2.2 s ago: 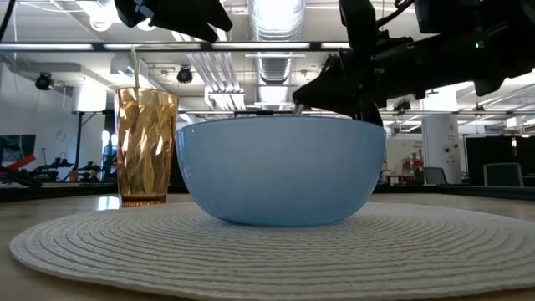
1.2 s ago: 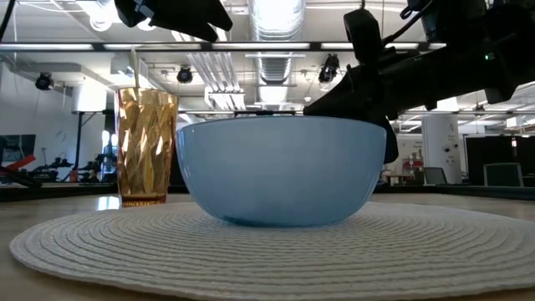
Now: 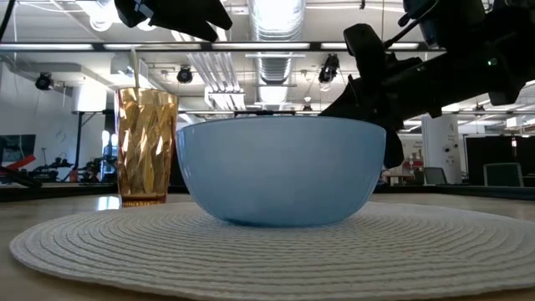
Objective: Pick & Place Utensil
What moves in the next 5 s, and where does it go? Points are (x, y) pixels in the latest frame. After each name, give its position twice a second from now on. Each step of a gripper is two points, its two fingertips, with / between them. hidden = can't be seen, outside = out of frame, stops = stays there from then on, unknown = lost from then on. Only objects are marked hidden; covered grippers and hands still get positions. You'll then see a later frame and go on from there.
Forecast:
robot's left gripper: (215, 36)/(229, 26) (215, 36)/(229, 26) (214, 33)/(227, 22) (213, 21)/(223, 6) (232, 2)/outside outside outside outside outside outside (106, 28)/(106, 28)
robot's right gripper: (308, 128)/(309, 130) (306, 125)/(311, 134) (315, 96)/(320, 110) (338, 53)/(340, 66) (352, 19)/(348, 34) outside outside outside outside outside outside

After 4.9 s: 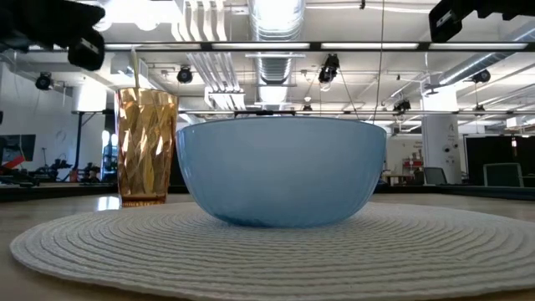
robot's left gripper: (107, 23)/(107, 23) (103, 44)/(103, 44) (105, 58)/(105, 58) (102, 60)/(102, 60) (106, 65)/(106, 65) (106, 67)/(106, 67) stops
robot's right gripper: outside outside (425, 3)/(425, 3) (411, 33)/(411, 33) (407, 59)/(407, 59) (423, 45)/(423, 46) (422, 58)/(422, 58) (422, 66)/(422, 66) (422, 72)/(422, 72) stops

